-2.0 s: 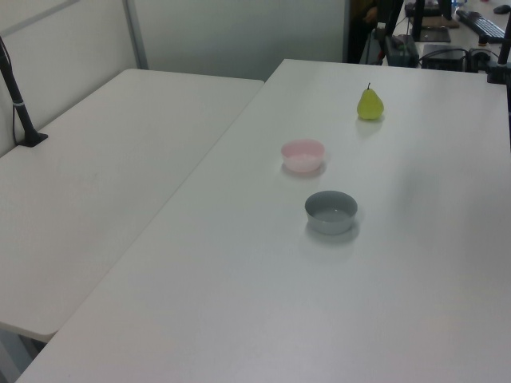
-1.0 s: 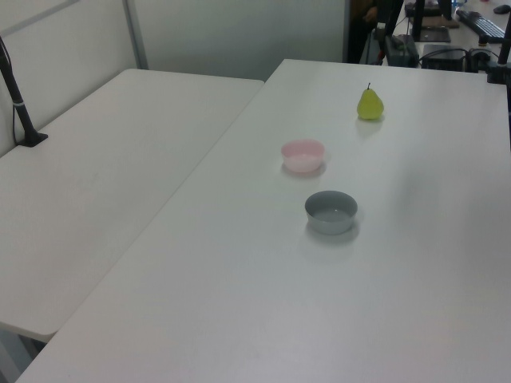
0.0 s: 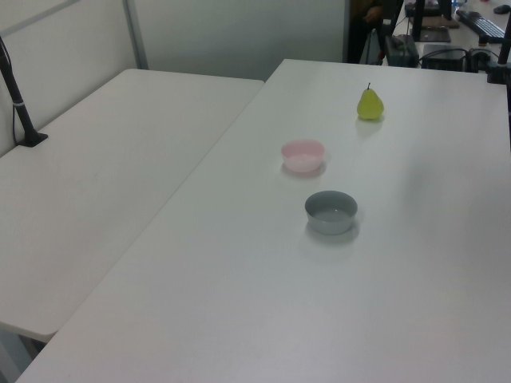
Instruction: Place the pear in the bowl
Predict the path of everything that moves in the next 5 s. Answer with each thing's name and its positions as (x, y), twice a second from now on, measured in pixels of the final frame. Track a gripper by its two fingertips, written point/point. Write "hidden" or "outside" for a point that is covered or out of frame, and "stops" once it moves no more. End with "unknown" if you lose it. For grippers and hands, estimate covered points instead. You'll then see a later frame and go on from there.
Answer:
green pear: (370, 105) (370, 105) (370, 105) (370, 105) (370, 105) (370, 105) (370, 105) (370, 104) (368, 93) (366, 78) (352, 70)
gripper: (388, 24)/(385, 35) (397, 11)/(396, 24) (388, 11)/(383, 25) (392, 38)/(385, 52) (379, 68)/(370, 83) (380, 84)/(372, 99) (377, 92)/(369, 107) (376, 98)/(371, 107) (374, 93)/(369, 102) (376, 70)/(371, 79) (360, 65)/(355, 74)

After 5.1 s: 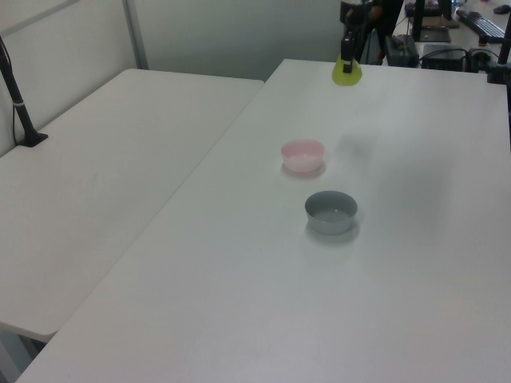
green pear: (347, 70) (320, 67) (302, 87) (298, 117) (299, 135) (300, 145) (300, 150) stops
gripper: (354, 64)/(349, 73) (328, 61)/(322, 70) (309, 78)/(303, 87) (304, 112)/(298, 122) (304, 128)/(299, 138) (307, 136)/(302, 147) (309, 131)/(301, 149) (311, 109)/(302, 126) (346, 62)/(335, 79) (379, 30)/(367, 42) (389, 33)/(379, 44)

